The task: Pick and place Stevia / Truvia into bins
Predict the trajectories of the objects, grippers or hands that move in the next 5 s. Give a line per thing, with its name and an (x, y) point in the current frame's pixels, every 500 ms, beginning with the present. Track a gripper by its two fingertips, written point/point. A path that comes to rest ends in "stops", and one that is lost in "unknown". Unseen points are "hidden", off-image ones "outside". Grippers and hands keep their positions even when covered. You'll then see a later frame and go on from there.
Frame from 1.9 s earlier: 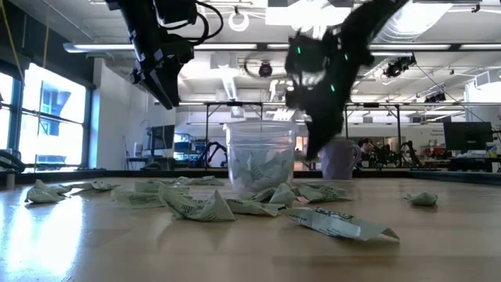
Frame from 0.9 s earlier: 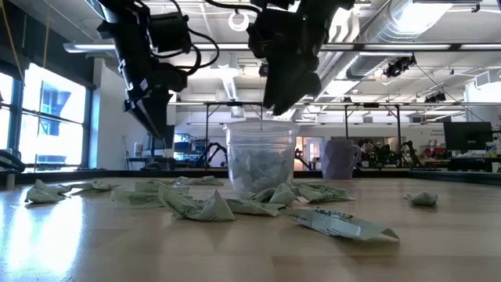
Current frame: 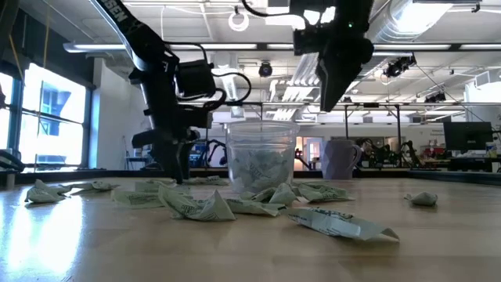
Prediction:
crumpled sweetener packet: (183, 181) (186, 160) (203, 128) (250, 113) (255, 156) stops
robot's left gripper: (188, 180)/(182, 184) (175, 184)/(174, 185) (214, 115)/(214, 115) (249, 114)/(248, 114) (252, 132)/(250, 131) (212, 97)/(210, 93) (166, 96)/(167, 94) (164, 93)/(164, 91) (163, 95)/(164, 92) (162, 97)/(163, 96) (169, 101)/(170, 100)
robot's right gripper: (327, 113)/(324, 114) (323, 127)/(321, 127) (321, 124)/(321, 123) (322, 123)/(324, 121) (343, 129)/(345, 133) (295, 90)/(302, 101) (310, 141)/(313, 144) (312, 189)/(312, 184) (319, 195)/(319, 194) (320, 125)/(320, 125) (270, 111)/(271, 113)

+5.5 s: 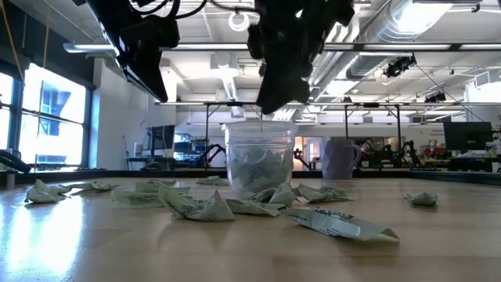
robot's left gripper: (167, 102)/(168, 101) (168, 102)/(168, 100) (172, 99)/(172, 98) (163, 91)/(164, 88) (134, 82)/(136, 80) (134, 80)/(136, 78) (128, 83)/(130, 81) stops
robot's right gripper: (261, 109)/(264, 118) (262, 143)/(263, 145) (240, 127)/(242, 128) (253, 138)/(260, 143) (248, 175)/(259, 175) (236, 171)/(246, 172) (242, 181)/(251, 181) stops

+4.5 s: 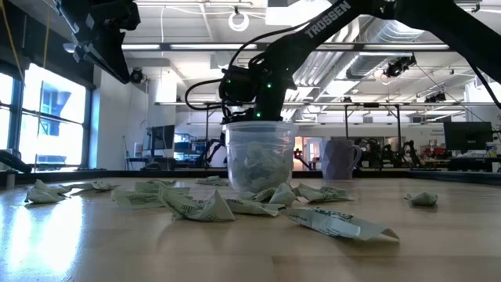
crumpled sweetener packet: hidden hidden hidden hidden hidden hidden hidden hidden hidden (224, 111) (244, 110)
robot's right gripper: (243, 181)/(252, 181) (243, 181)/(252, 181) (242, 181)/(251, 180) (241, 181)/(250, 180) (241, 180)/(249, 180) (241, 180)/(249, 180) (242, 181)/(251, 181) (244, 181)/(252, 181) (246, 181)/(247, 181) (222, 142)/(222, 142) (252, 94)/(252, 94)

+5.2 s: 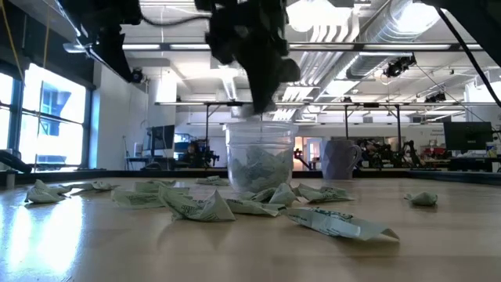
crumpled sweetener packet: (257, 110) (265, 134) (268, 144) (268, 144) (268, 144) (268, 144) (268, 144) (268, 148) (269, 154) stops
crumpled sweetener packet: (421, 199) (421, 199) (420, 199) (417, 199) (414, 199) (416, 195) (350, 138) (267, 115) (261, 148) (262, 150) (265, 151)
robot's left gripper: (133, 82)/(134, 81) (132, 93)/(133, 93) (137, 93)/(138, 92) (137, 93)/(137, 93) (135, 93)/(137, 92) (136, 93)/(137, 92) (136, 93)/(137, 92) (126, 97)/(126, 97) (146, 97)/(146, 96) (182, 115)/(181, 114) (208, 157)/(206, 156)
robot's right gripper: (265, 114)/(266, 114) (266, 115)/(272, 115) (383, 129)/(357, 131) (452, 176)/(404, 171) (447, 206)/(404, 202) (439, 213)/(428, 212) (345, 141)/(344, 141) (258, 115)/(260, 117) (257, 133)/(263, 137) (251, 131)/(253, 131) (296, 135)/(299, 135)

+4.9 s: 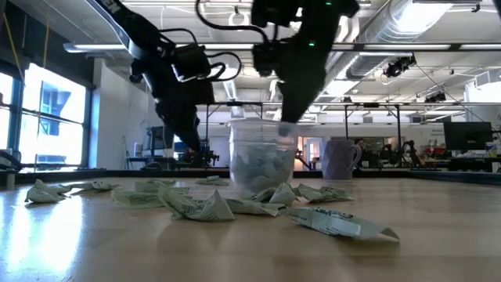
crumpled sweetener packet: (264, 150) (269, 151) (272, 152) stops
crumpled sweetener packet: (211, 179) (211, 179) (211, 179) (212, 179) (222, 155) (248, 119) (265, 126) (268, 156) (270, 154) stops
robot's left gripper: (203, 153)/(202, 153) (212, 166)/(208, 167) (214, 167)/(208, 168) (212, 178)/(209, 179) (214, 173)/(214, 173) (250, 105)/(250, 105) (269, 140)/(267, 140) (276, 162)/(275, 163) (276, 125)/(272, 126) (220, 128)/(218, 125) (223, 160)/(217, 162)
robot's right gripper: (284, 134)/(286, 134) (299, 131)/(303, 130) (289, 120)/(295, 117) (299, 123)/(306, 119) (324, 126)/(329, 120) (365, 145)/(374, 139) (372, 135)/(386, 132) (368, 132)/(383, 129) (360, 130)/(374, 126) (357, 134)/(369, 129) (346, 139)/(356, 134)

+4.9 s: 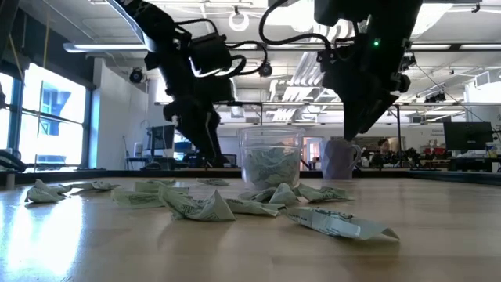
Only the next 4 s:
crumpled sweetener packet: (213, 183) (210, 174) (206, 165) (224, 129) (259, 113) (273, 135) (274, 145) (274, 147) (273, 149)
robot's left gripper: (220, 157)/(214, 158) (222, 187)/(217, 189) (218, 188)/(218, 188) (230, 128)/(230, 127) (271, 106)/(270, 106) (279, 141)/(278, 140) (265, 122)/(267, 119) (186, 117)/(185, 116) (142, 148)/(125, 144)
robot's right gripper: (349, 139)/(360, 134) (346, 142)/(356, 137) (345, 141)/(355, 136) (345, 139)/(354, 134) (358, 91)/(371, 90) (361, 89)/(373, 87) (359, 94)/(367, 89) (361, 119)/(367, 114) (357, 125)/(362, 120)

